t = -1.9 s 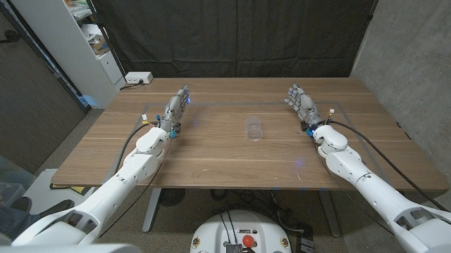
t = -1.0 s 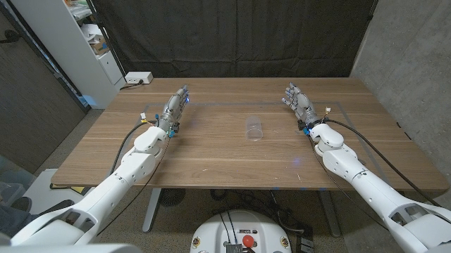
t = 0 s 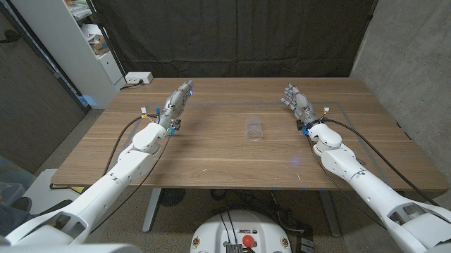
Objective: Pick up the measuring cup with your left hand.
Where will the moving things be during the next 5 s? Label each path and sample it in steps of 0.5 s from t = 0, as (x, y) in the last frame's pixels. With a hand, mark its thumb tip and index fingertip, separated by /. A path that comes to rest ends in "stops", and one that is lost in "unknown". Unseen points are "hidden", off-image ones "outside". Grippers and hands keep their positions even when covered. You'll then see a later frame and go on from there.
left robot hand: (192, 86)/(191, 80) (193, 83)/(193, 77) (196, 79)/(196, 74) (201, 76)/(201, 71) (208, 74)/(207, 69) (213, 73)/(212, 68) (216, 74)/(215, 67) (219, 75)/(218, 67) (222, 76)/(221, 67) (227, 78)/(226, 69) (231, 80)/(230, 70)
right robot hand: (281, 99)/(290, 83) (281, 99)/(290, 83) (281, 99)/(290, 83) (283, 99)/(291, 83) (284, 98)/(293, 82) (286, 97)/(295, 81) (287, 97)/(297, 80) (288, 96)/(298, 80) (289, 96)/(299, 79) stops

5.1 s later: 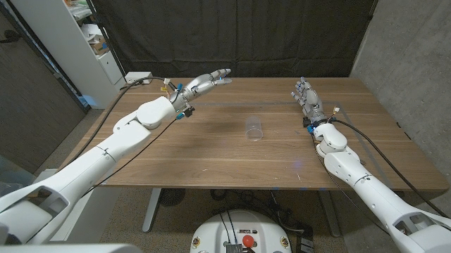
left robot hand: (232, 81)/(230, 70) (235, 84)/(233, 72) (237, 89)/(235, 76) (238, 93)/(238, 78) (240, 97)/(240, 80) (240, 101)/(242, 82) (240, 105)/(245, 84) (238, 108)/(247, 86) (237, 111)/(250, 88) (237, 114)/(253, 91) (241, 118)/(258, 96)
right robot hand: (292, 93)/(302, 77) (292, 93)/(304, 77) (293, 92)/(304, 76) (296, 92)/(308, 75) (299, 91)/(311, 75) (301, 91)/(313, 74) (302, 92)/(314, 75) (304, 92)/(316, 75) (306, 92)/(318, 76) stops

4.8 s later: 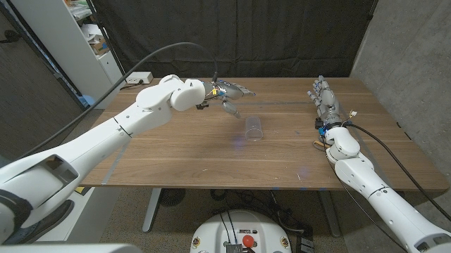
left robot hand: (240, 117)/(256, 94) (242, 120)/(261, 98) (242, 122)/(262, 103) (240, 121)/(262, 104) (239, 121)/(262, 106) (238, 123)/(262, 108) (238, 125)/(262, 111) (237, 128)/(261, 114) (237, 129)/(259, 116) (238, 130)/(258, 118) (239, 130)/(257, 121)
right robot hand: (308, 93)/(321, 76) (309, 93)/(321, 77) (310, 94)/(323, 78) (312, 96)/(324, 79) (314, 97)/(326, 80) (314, 98)/(326, 81) (314, 100)/(326, 82) (313, 101)/(326, 83) stops

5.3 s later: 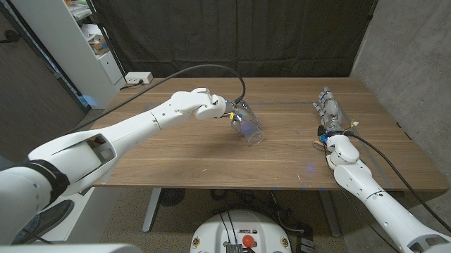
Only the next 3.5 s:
clear plastic measuring cup: (252, 132) (252, 133) (252, 131) (251, 126) (251, 118) (251, 114) (251, 109) (252, 103)
left robot hand: (240, 131)/(257, 122) (240, 132)/(256, 123) (240, 130)/(256, 121) (239, 125)/(256, 116) (238, 117)/(256, 108) (238, 114)/(257, 103) (238, 109)/(257, 98) (239, 103)/(259, 93)

